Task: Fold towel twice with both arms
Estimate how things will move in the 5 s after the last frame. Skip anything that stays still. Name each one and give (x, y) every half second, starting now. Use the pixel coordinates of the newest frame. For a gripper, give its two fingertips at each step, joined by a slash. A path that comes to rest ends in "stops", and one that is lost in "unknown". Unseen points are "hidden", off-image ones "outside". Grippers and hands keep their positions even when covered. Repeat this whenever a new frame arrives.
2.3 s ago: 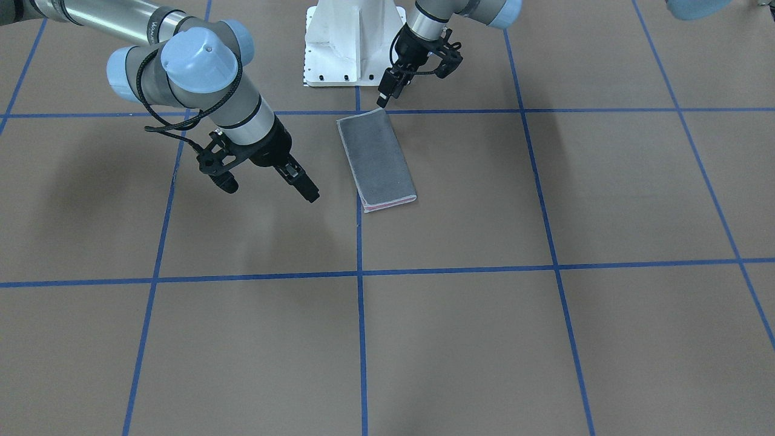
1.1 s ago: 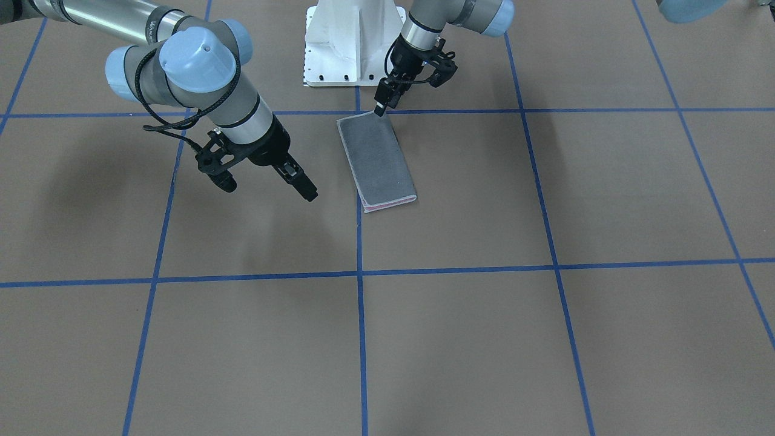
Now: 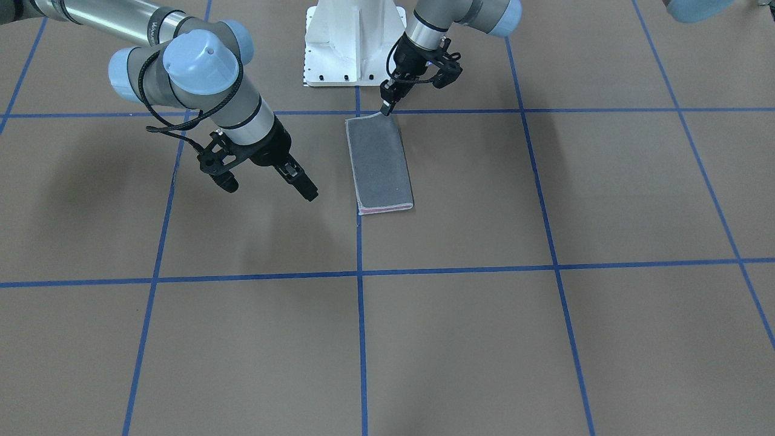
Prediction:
grey and pink towel: (379, 163) (381, 171) (383, 178) (385, 181) (383, 187) (379, 194) (376, 202) (375, 212) stops
robot's left gripper: (383, 115)/(383, 115) (394, 127)/(394, 127) (406, 138)/(406, 138) (415, 143)/(414, 143) (416, 147)/(415, 147) (389, 154)/(389, 154) (368, 185)/(367, 185) (365, 215)/(365, 215) (377, 226)/(363, 233) (389, 221)/(358, 238) (402, 215)/(373, 232)
robot's right gripper: (314, 198)/(290, 171) (313, 199)/(289, 172) (312, 200)/(288, 173) (313, 199)/(289, 172) (313, 199)/(289, 172) (279, 214)/(255, 187) (252, 225)/(227, 198) (251, 226)/(226, 199) (251, 228)/(226, 201) (262, 233)/(236, 206) (281, 242)/(254, 216)

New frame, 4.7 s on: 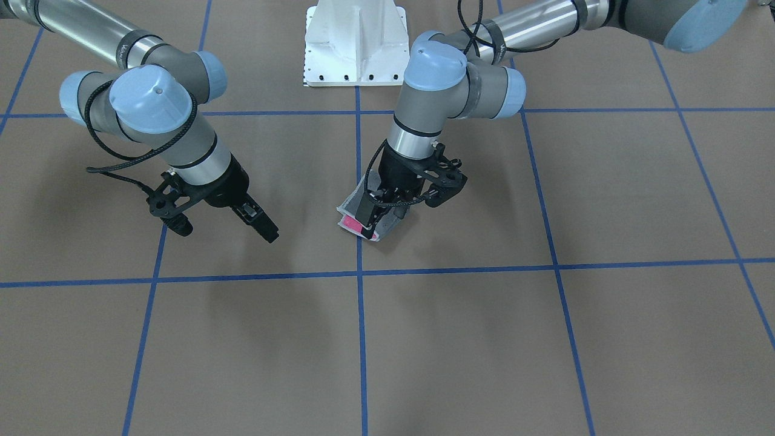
robot's left gripper: (394, 220)/(364, 238) (394, 210)/(364, 227) (390, 211)/(360, 227) (400, 212)/(372, 230) (413, 204)/(385, 222) (419, 193)/(392, 209) (434, 192)/(407, 209) (475, 190)/(446, 205) (488, 192)/(458, 206) (493, 195)/(463, 209) (494, 196)/(464, 209)
robot's right gripper: (271, 238)/(245, 211) (282, 243)/(255, 217) (275, 245)/(249, 218) (274, 245)/(248, 218) (274, 245)/(247, 218) (275, 245)/(248, 218) (288, 240)/(261, 214) (318, 232)/(288, 211) (348, 229)/(313, 215) (369, 228)/(332, 221) (373, 227)/(340, 231)

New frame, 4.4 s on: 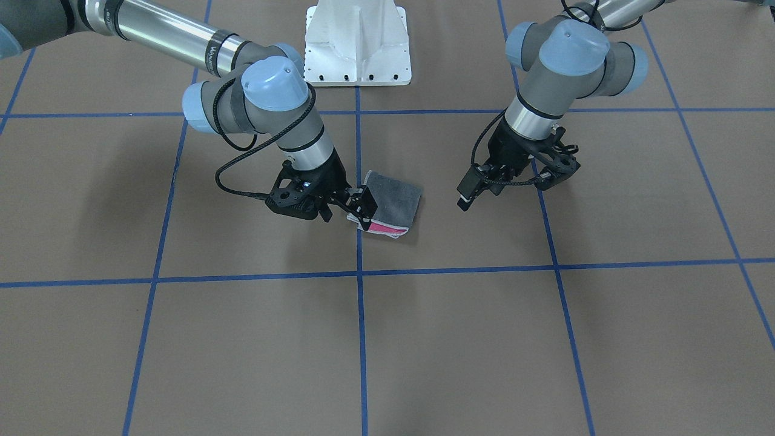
robot's right gripper: (366, 228)/(329, 219) (373, 228)/(339, 230) (372, 231)/(349, 237) (376, 235)/(356, 241) (375, 232)/(358, 238) (372, 231)/(361, 235) (365, 233)/(365, 233) (368, 225)/(368, 225) (361, 218)/(361, 218) stops

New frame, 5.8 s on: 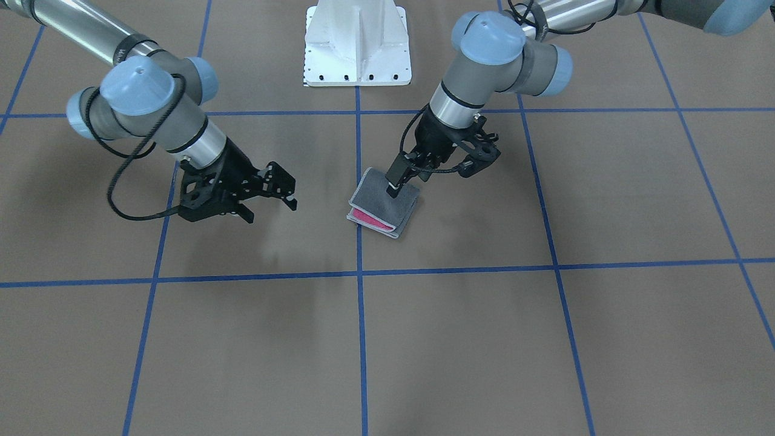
robot's left gripper: (423, 181)/(394, 196) (393, 197)/(363, 212) (388, 211)/(359, 227) (395, 218)/(365, 234) (404, 226)/(373, 242) (448, 236)/(419, 255) (514, 224)/(483, 240) (600, 207)/(558, 216) (708, 195)/(658, 194) outside/(736, 184) outside
robot's right gripper: (299, 208)/(260, 220) (224, 226)/(186, 232) (208, 232)/(169, 236) (207, 233)/(169, 236) (206, 234)/(167, 237) (188, 244)/(149, 244) (143, 261)/(104, 256) (89, 268)/(45, 263) (19, 254)/outside outside outside

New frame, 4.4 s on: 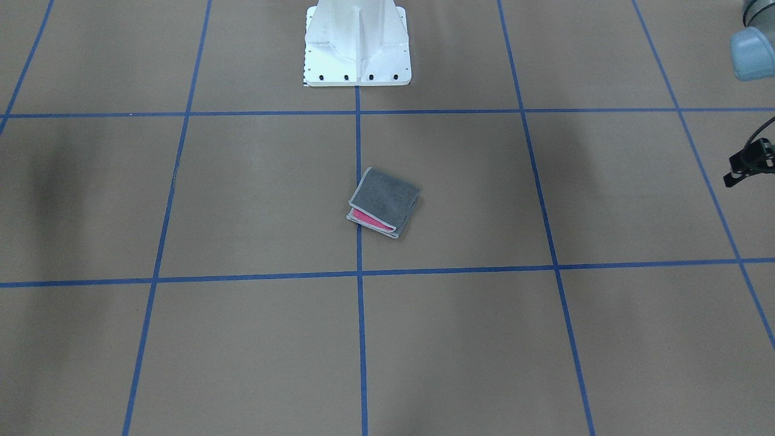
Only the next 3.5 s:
robot's left gripper: (774, 189)/(724, 183) outside outside outside stops

